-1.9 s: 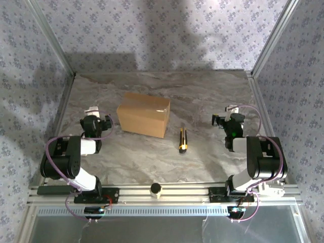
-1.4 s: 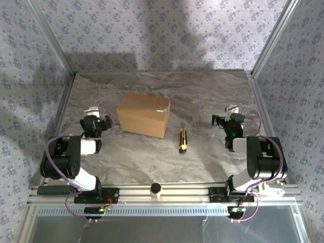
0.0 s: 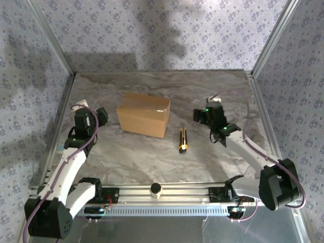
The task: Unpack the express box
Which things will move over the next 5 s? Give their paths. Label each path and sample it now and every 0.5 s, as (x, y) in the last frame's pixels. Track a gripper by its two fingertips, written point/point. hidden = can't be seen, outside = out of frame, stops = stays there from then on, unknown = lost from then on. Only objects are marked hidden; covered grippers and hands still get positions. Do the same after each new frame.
yellow and black utility knife: (183, 140) (183, 140) (183, 139) (183, 136) (182, 127) (179, 113) (172, 114) (168, 114) (169, 113) stops
robot's left gripper: (87, 116)/(101, 110) (95, 124)/(108, 119) (97, 123)/(110, 118) (99, 117)/(111, 112) (116, 113)/(127, 111) (146, 113)/(155, 112) (161, 110)/(169, 109) (165, 109)/(171, 108) (169, 108)/(171, 108) (170, 108)/(171, 107) (169, 104)/(171, 104)
robot's right gripper: (198, 111)/(214, 112) (179, 137)/(191, 136) (180, 140)/(189, 140) (182, 140)/(188, 139) (183, 125)/(188, 125) (179, 119)/(184, 117) (170, 120)/(175, 117) (167, 120)/(172, 118) (167, 119)/(172, 117) (165, 119)/(173, 116) (164, 120)/(177, 116)

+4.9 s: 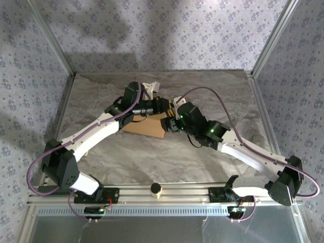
yellow and black utility knife: (170, 111) (170, 111) (171, 111) (171, 111) (171, 111) (174, 109) (179, 106) (181, 96) (176, 84) (171, 93) (176, 101)
robot's left gripper: (170, 105)/(171, 105) (168, 103)/(170, 103) (169, 103)/(170, 103) (169, 104)/(171, 103) (169, 103)/(171, 103) (169, 104)/(174, 100) (162, 104)/(170, 99) (128, 106)/(136, 99) (122, 117)/(130, 110) stops
robot's right gripper: (163, 120)/(175, 115) (168, 122)/(181, 118) (168, 121)/(181, 118) (170, 119)/(178, 117) (170, 119)/(176, 117) (172, 117)/(179, 115) (177, 116)/(183, 115) (182, 106)/(188, 106) (174, 91)/(180, 92) (170, 103)/(176, 103) (175, 108)/(181, 108)

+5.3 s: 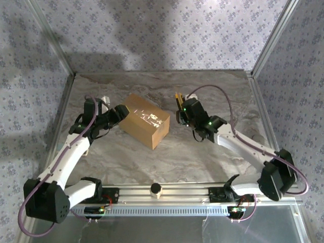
yellow and black utility knife: (180, 104) (177, 123) (175, 132) (177, 139) (177, 138) (176, 137) (175, 135) (174, 135) (174, 135) (172, 134) (171, 134)
robot's left gripper: (120, 117)/(128, 111) (120, 118)/(129, 112) (127, 124)/(135, 119) (128, 122)/(137, 117) (130, 122)/(139, 117) (131, 121)/(139, 117) (131, 121)/(139, 117) (130, 121)/(139, 116) (120, 111)/(131, 106) (114, 105)/(125, 100) (116, 101)/(126, 97)
robot's right gripper: (180, 114)/(186, 113) (178, 134)/(184, 132) (175, 145)/(182, 142) (179, 149)/(186, 146) (179, 148)/(186, 146) (179, 146)/(186, 144) (177, 145)/(184, 143) (176, 145)/(183, 142) (177, 145)/(183, 143) (174, 145)/(181, 142) (173, 145)/(179, 143)

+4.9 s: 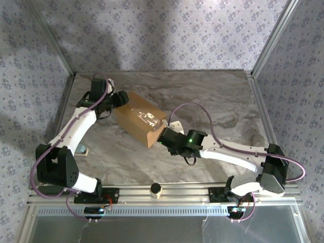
robot's left gripper: (116, 102)/(126, 98) (118, 101)/(127, 97) (118, 100)/(128, 96) (118, 100)/(128, 96) (120, 95)/(130, 92) (122, 96)/(131, 93) (126, 95)/(134, 92) (127, 94)/(136, 92) (127, 94)/(136, 92) (128, 93)/(138, 90) (117, 102)/(127, 99)

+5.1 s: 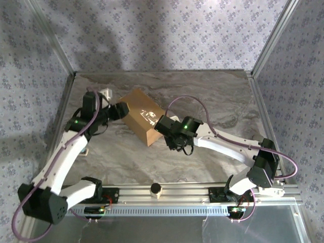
brown cardboard box: (142, 116) (141, 116) (140, 115) (140, 114) (141, 113) (141, 113) (141, 113) (141, 113) (142, 112) (147, 112) (149, 112)
robot's left gripper: (117, 111)/(127, 107) (126, 137)/(134, 133) (132, 134)/(139, 131) (134, 133)/(141, 130) (135, 132)/(143, 129) (135, 132)/(143, 129) (136, 132)/(144, 129) stops
robot's right gripper: (173, 143)/(179, 141) (171, 142)/(177, 140) (169, 141)/(175, 139) (169, 141)/(175, 139) (168, 141)/(175, 139) (168, 142)/(174, 139) (167, 142)/(173, 139) (166, 142)/(173, 139) (166, 142)/(172, 139) (166, 144)/(173, 142) (166, 145)/(172, 142)

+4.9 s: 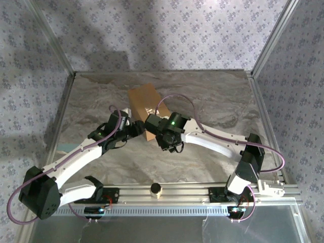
brown cardboard box: (149, 112) (149, 112) (149, 112) (148, 113) (148, 113) (149, 113) (150, 112) (150, 112) (150, 112) (153, 114) (156, 116)
robot's left gripper: (136, 129)/(144, 126) (136, 129)/(144, 126) (138, 130)/(145, 126) (134, 128)/(143, 125) (135, 110)/(145, 108) (141, 106)/(150, 104) (143, 105)/(151, 104) (140, 103)/(149, 102) (128, 120)/(137, 117) stops
robot's right gripper: (166, 145)/(172, 142) (165, 145)/(171, 142) (161, 146)/(167, 143) (160, 147)/(166, 144) (160, 148)/(166, 144) (163, 147)/(169, 144) (173, 152)/(179, 149) (184, 143)/(191, 142) (181, 111)/(188, 111) (174, 104)/(180, 104) (174, 112)/(180, 112)

